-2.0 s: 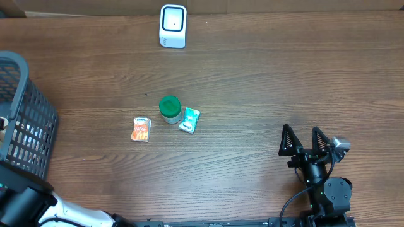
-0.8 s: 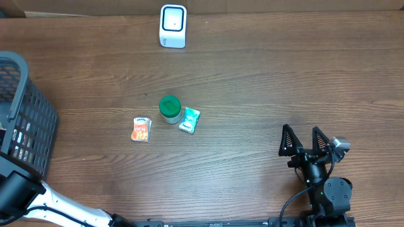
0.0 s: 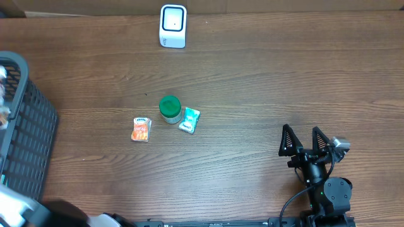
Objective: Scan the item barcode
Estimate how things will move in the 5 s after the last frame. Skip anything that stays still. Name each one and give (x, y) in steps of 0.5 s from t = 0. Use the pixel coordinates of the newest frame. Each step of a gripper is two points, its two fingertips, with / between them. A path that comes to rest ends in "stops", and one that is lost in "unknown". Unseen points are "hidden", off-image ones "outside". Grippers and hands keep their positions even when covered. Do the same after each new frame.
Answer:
beige and brown snack pouch: (1, 100) (39, 70) (159, 75) (203, 99) (220, 113) stops
robot's left gripper: outside (10, 78)/(10, 78) (144, 74)/(144, 74) (211, 103)/(211, 103) (203, 107)/(218, 107) (173, 71)/(193, 69) (32, 68)/(58, 50) outside outside outside outside

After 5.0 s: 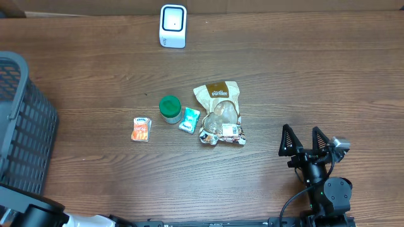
robot's left gripper: outside outside/(7, 170) outside outside (3, 185)/(17, 165) (7, 188)/(18, 174) (7, 166)/(7, 166) (7, 151)/(20, 139) (8, 166)/(22, 151) (14, 163)/(14, 163) (1, 172)/(21, 151)

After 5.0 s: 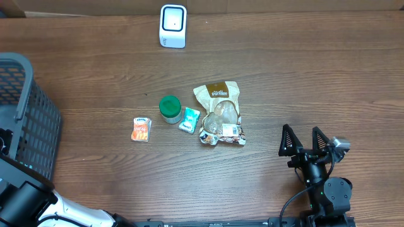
large teal packet: (10, 173) hidden hidden hidden (13, 161) (13, 161) (13, 161) (13, 161) hidden (97, 91) (156, 133)
robot's left gripper: (1, 172)/(21, 151) (8, 185)/(27, 165) (18, 179)/(18, 179) outside outside outside/(10, 133) (18, 161)/(27, 151) (25, 152)/(25, 151) outside (116, 92)/(117, 92) (157, 134)/(157, 134)

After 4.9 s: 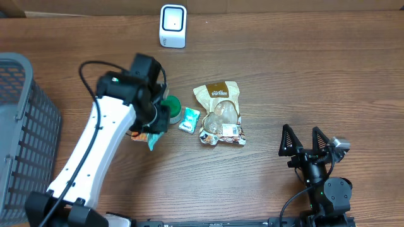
large teal packet: (153, 131) (165, 140) (166, 142) (167, 144) stops
robot's left gripper: (158, 129)/(159, 129) (156, 132)/(175, 132) (151, 124)/(179, 123) (84, 97)/(120, 92) (61, 98)/(98, 95) stops
robot's right gripper: (286, 127)/(313, 128) (286, 127)/(313, 128) (286, 127)/(313, 128) (286, 127)/(313, 128) (286, 127)/(313, 128) (286, 127)/(313, 128) (286, 127)/(313, 128) (286, 127)/(313, 128) (283, 128)/(309, 128) (270, 132)/(295, 128) (255, 132)/(279, 124)

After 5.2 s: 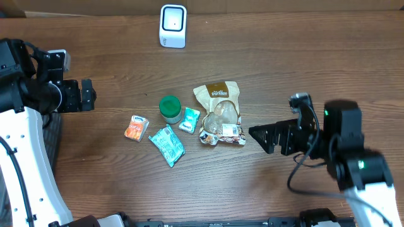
beige and brown snack pouch: (220, 113) (220, 113) (220, 113) (220, 113) (220, 113) (219, 110) (223, 106) (227, 102) (231, 97) (232, 103) (234, 114)
robot's right gripper: (251, 131)/(274, 125) (228, 124)/(249, 116) (199, 119)/(215, 116) (186, 123)/(205, 124) (184, 128)/(202, 130) (192, 142)/(213, 144) (218, 129)/(241, 136) (239, 98)/(262, 106) (212, 62)/(234, 65) (200, 81)/(222, 82) (209, 108)/(229, 108)

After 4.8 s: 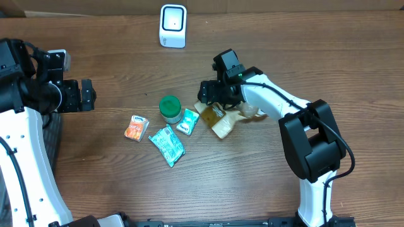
beige and brown snack pouch: (232, 112) (237, 117) (236, 116) (239, 119) (241, 127) (241, 127) (240, 127) (240, 127) (240, 127) (242, 119) (247, 105)
robot's right gripper: (201, 99)/(223, 99) (233, 102)/(254, 105) (264, 109)/(286, 116) (262, 107)/(283, 114) (246, 101)/(266, 103) (245, 115)/(268, 118) (240, 125)/(261, 130) (239, 129)/(256, 134) (244, 135)/(249, 137) (244, 127)/(248, 128) (251, 118)/(255, 118)

